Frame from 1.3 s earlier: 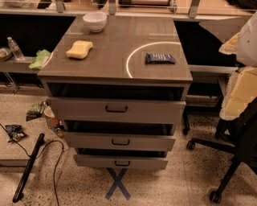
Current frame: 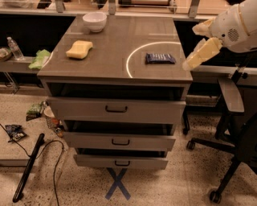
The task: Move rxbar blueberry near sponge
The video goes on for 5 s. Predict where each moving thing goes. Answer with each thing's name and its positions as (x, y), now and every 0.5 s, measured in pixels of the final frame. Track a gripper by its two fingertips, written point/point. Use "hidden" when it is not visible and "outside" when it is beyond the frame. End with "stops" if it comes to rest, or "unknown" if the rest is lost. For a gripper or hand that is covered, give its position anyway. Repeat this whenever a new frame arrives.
blue rxbar snack bar: (160, 59) (160, 59) (160, 59) (160, 59) (160, 59) (160, 59) (159, 59) (154, 58) (135, 57) (114, 55) (103, 55)
robot gripper: (185, 67)/(193, 29) (177, 57)/(194, 27) (172, 52)/(194, 27) (168, 54)/(192, 31) (161, 62)/(186, 43) (157, 63)/(181, 47) (156, 62)/(172, 50) (153, 60)/(160, 52) (135, 57)/(141, 49) (114, 54)/(119, 46) (103, 54)/(108, 45)

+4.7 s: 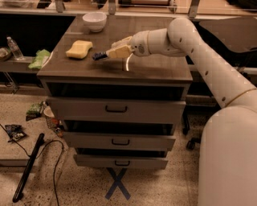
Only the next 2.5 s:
blue rxbar snack bar: (107, 55) (101, 56) (96, 57) (95, 58) (94, 59) (94, 60)
robot gripper: (107, 54)/(112, 45) (101, 54)/(106, 45) (95, 54)/(99, 45) (113, 48)/(124, 31) (131, 42)/(148, 16) (143, 38)/(165, 6)

